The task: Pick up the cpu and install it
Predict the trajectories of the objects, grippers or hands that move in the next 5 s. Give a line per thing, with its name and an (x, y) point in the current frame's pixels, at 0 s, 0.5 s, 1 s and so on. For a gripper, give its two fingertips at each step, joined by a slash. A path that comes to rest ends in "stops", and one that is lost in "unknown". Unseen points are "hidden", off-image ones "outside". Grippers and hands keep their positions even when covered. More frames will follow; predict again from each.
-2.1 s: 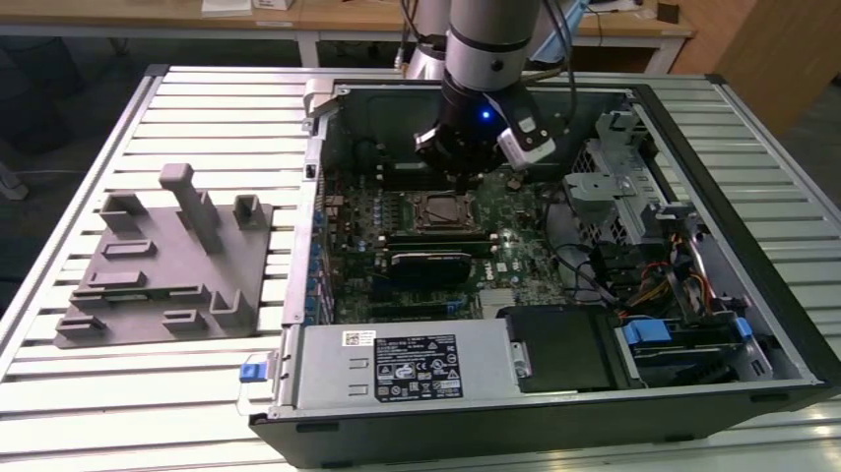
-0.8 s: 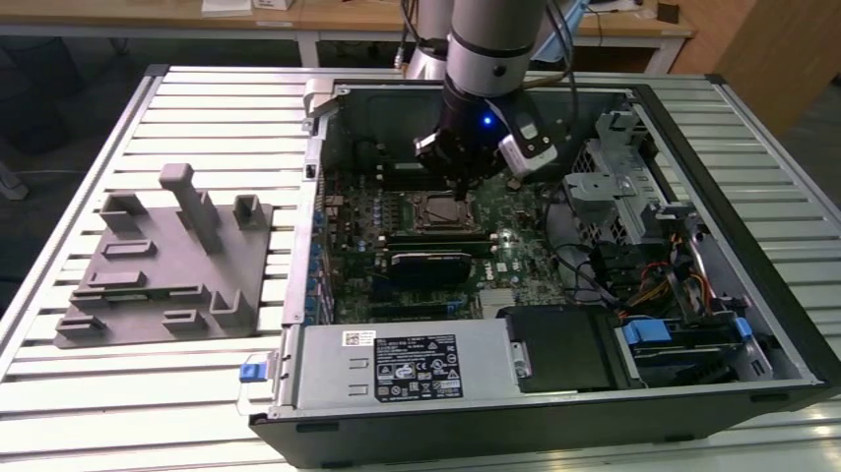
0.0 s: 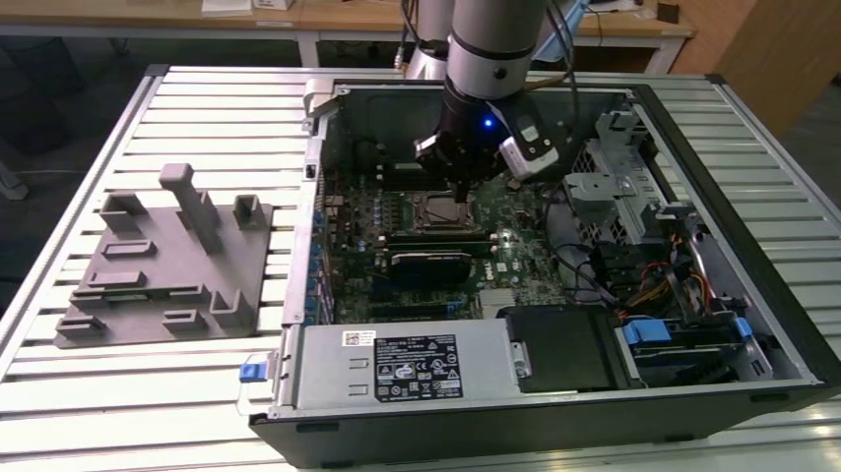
gripper: (458, 204)/(458, 204) (459, 206)/(458, 206) (459, 208)/(458, 208) (459, 209)/(458, 209) (456, 209)/(455, 209) (455, 213)/(454, 213) (448, 215)/(448, 215) (445, 217)/(444, 217) (441, 220)/(441, 220) (433, 221)/(433, 221) (430, 225)/(429, 225)

